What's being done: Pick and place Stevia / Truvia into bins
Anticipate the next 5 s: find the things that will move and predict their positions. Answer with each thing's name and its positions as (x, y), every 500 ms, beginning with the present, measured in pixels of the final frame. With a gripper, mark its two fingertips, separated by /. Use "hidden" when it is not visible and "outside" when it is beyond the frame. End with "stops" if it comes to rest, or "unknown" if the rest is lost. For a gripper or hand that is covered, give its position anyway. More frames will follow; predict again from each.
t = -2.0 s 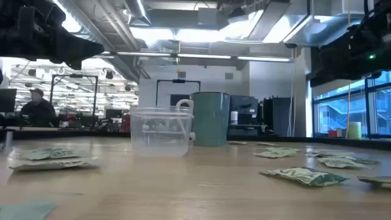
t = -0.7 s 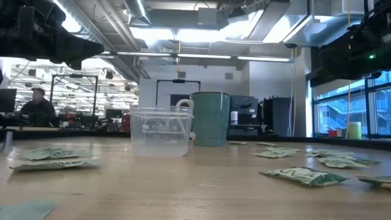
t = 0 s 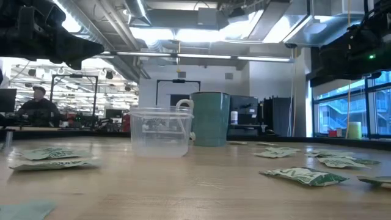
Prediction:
robot's left gripper: (103, 49)/(102, 48) (103, 49)/(102, 48) (103, 49)/(102, 48) (103, 49)/(102, 48) (103, 49)/(102, 48) (103, 49)/(102, 48) (103, 49)/(102, 48) (103, 49)/(103, 48) (104, 50)/(103, 49) (105, 51)/(102, 48) (111, 48)/(107, 44)
robot's right gripper: (316, 74)/(321, 75) (316, 74)/(321, 75) (314, 74)/(319, 75) (314, 74)/(319, 75) (300, 64)/(302, 66) (316, 42)/(310, 48) (316, 56)/(310, 62) (316, 54)/(310, 60) (315, 54)/(309, 60) (313, 56)/(307, 61) (303, 61)/(301, 65)

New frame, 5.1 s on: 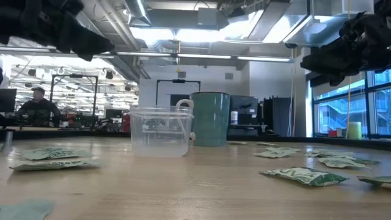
green sweetener packet: hidden hidden hidden hidden hidden (39, 113) (130, 80) (179, 100) (161, 140) (158, 149) (158, 149)
robot's left gripper: (113, 48)/(109, 45) (45, 87)/(39, 81) outside outside outside (35, 111)/(35, 111) (155, 55)/(155, 55) (167, 98)/(167, 98) (165, 100)/(162, 99) (139, 82)/(136, 81) (146, 42)/(144, 39)

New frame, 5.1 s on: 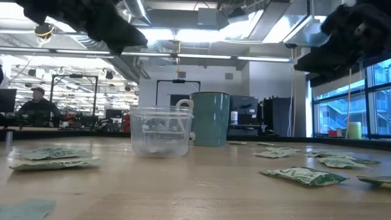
green sweetener packet: (327, 153) (327, 153) (327, 153) (326, 152) (328, 144) (294, 112) (219, 75) (178, 79) (166, 111) (160, 144) (160, 149)
robot's left gripper: (146, 41)/(144, 38) (146, 46)/(145, 44) (146, 47)/(145, 45) (145, 50)/(143, 48) (145, 50)/(143, 48) (144, 53)/(142, 50) (138, 62)/(137, 60) (135, 68)/(133, 66) (134, 69)/(133, 66) (133, 68)/(131, 66) (107, 81)/(103, 78)
robot's right gripper: (297, 65)/(294, 70) (317, 96)/(316, 102) (351, 149)/(353, 150) (347, 161)/(349, 161) (351, 160)/(351, 160) (317, 118)/(317, 118) (216, 63)/(216, 63) (186, 91)/(186, 91) (179, 101)/(179, 102) (186, 98)/(185, 101) (234, 49)/(231, 54)

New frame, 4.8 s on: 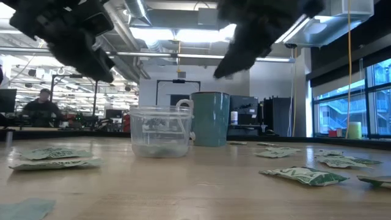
robot's left gripper: (111, 80)/(107, 78) (106, 80)/(102, 78) (106, 80)/(102, 78) (106, 80)/(102, 78) (106, 80)/(102, 78) (106, 80)/(102, 78) (106, 80)/(102, 78) (108, 79)/(104, 77) (108, 79)/(103, 75) (70, 118)/(62, 115) (64, 150)/(55, 148)
robot's right gripper: (218, 73)/(216, 76) (248, 27)/(245, 33) (253, 27)/(249, 33) (253, 28)/(250, 34) (256, 33)/(252, 39) (257, 35)/(253, 41) (264, 40)/(260, 46) (282, 37)/(278, 43) stops

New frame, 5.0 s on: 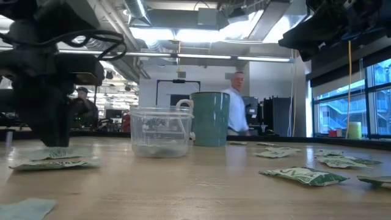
green sweetener packet: hidden hidden (65, 123) (151, 53) (159, 87) (161, 126) (161, 134) stops
green sweetener packet: (57, 153) (64, 151) (73, 152) (78, 156) stops
robot's left gripper: (64, 150)/(55, 148) (59, 157)/(55, 157) (77, 121)/(76, 121) (153, 57)/(153, 57) (164, 89)/(163, 89) (163, 110)/(161, 109) (141, 77)/(138, 75) (123, 69)/(121, 66) (114, 79)/(111, 76) (116, 80)/(114, 77) (116, 80)/(113, 78)
robot's right gripper: (283, 37)/(279, 43) (284, 39)/(279, 45) (284, 40)/(280, 45) (284, 40)/(280, 45) (284, 40)/(280, 45) (283, 45)/(279, 50) (282, 49)/(278, 54) (280, 49)/(277, 54) (272, 81)/(273, 84) (278, 131)/(279, 131) (287, 153)/(289, 153)

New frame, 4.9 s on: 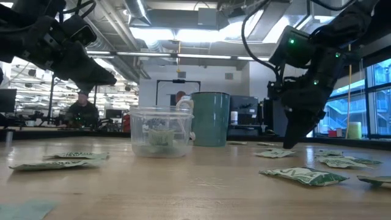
green sweetener packet: (161, 137) (161, 137) (161, 137) (161, 137) (161, 137) (161, 137) (162, 137) (163, 137) (167, 144) stops
green sweetener packet: (283, 150) (283, 150) (283, 150) (278, 149) (252, 122) (221, 87) (175, 64) (164, 118) (167, 140) stops
robot's left gripper: (116, 80)/(113, 78) (115, 81)/(113, 78) (115, 82)/(113, 79) (116, 82)/(113, 80) (115, 82)/(113, 80) (116, 82)/(113, 80) (115, 82)/(113, 80) (115, 84)/(113, 81) (115, 83)/(113, 81) (123, 77)/(120, 75) (145, 109)/(143, 109)
robot's right gripper: (286, 152)/(288, 152) (287, 145)/(287, 145) (292, 146)/(292, 147) (294, 159)/(293, 159) (287, 154)/(287, 154) (231, 91)/(231, 91) (184, 73)/(184, 73) (178, 118)/(178, 118) (199, 90)/(195, 92) (257, 60)/(253, 66) (264, 72)/(261, 76)

